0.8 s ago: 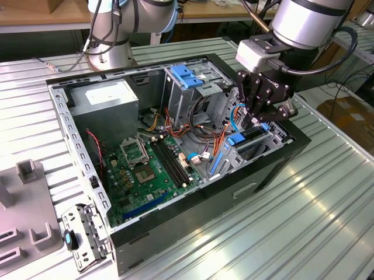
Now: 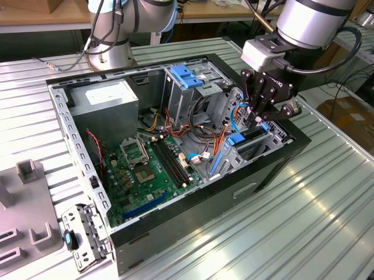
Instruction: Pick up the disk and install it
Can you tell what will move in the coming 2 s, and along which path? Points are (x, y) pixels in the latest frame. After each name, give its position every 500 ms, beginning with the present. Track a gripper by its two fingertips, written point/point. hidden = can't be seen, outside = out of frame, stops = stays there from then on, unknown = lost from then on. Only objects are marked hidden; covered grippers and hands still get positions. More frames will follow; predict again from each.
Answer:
gripper: (252, 123)/(252, 123) (253, 123)/(253, 123) (253, 123)/(253, 123) (255, 122)/(256, 122) (261, 119)/(261, 120)

